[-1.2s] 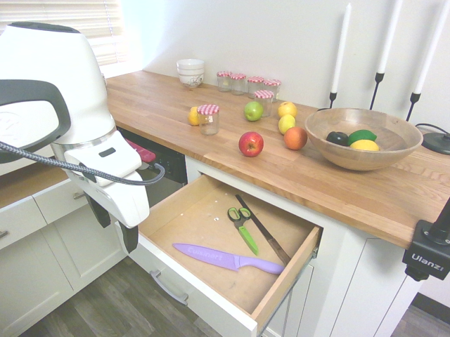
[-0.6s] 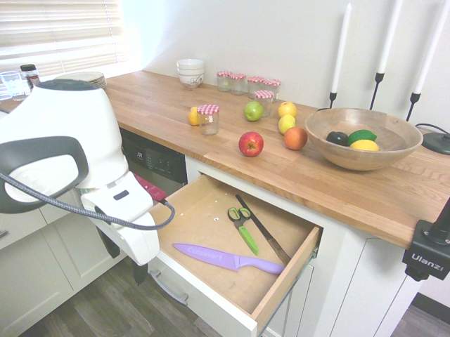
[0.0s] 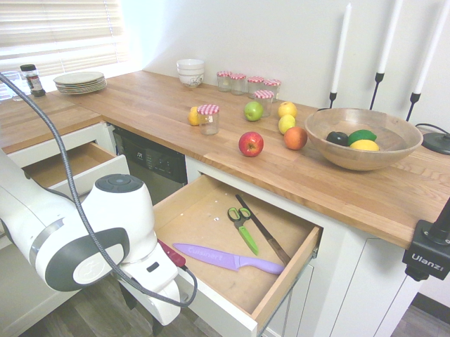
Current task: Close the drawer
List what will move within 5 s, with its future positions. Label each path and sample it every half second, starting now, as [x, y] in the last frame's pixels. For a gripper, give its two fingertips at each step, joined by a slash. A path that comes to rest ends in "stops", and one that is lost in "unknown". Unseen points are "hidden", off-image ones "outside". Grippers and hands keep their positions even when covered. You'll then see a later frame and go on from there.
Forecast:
wooden drawer with white front: [221, 257] [221, 257] [221, 257] [221, 257] [221, 257] [232, 249] [245, 238] [255, 229] [257, 224] [259, 219] [261, 216]
gripper: [158, 329]/[135, 306] [159, 335]/[137, 314] [158, 328]/[141, 312] [154, 324]/[147, 317] [168, 306]/[167, 305] [187, 286]/[187, 286] [206, 262]/[206, 262] [225, 241]/[225, 241] [230, 227]/[230, 227] [235, 222]/[235, 222] [240, 219]/[240, 219]

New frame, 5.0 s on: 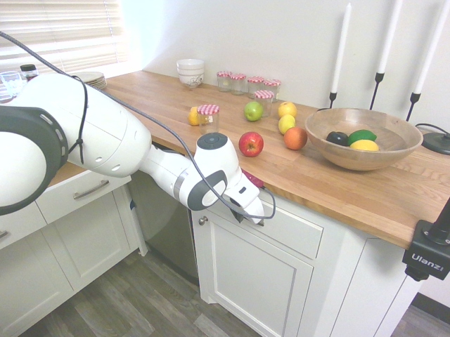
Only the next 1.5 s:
gripper: [240, 219]/[240, 219] [228, 240]/[228, 240] [207, 257]/[207, 257] [181, 271]/[180, 270]

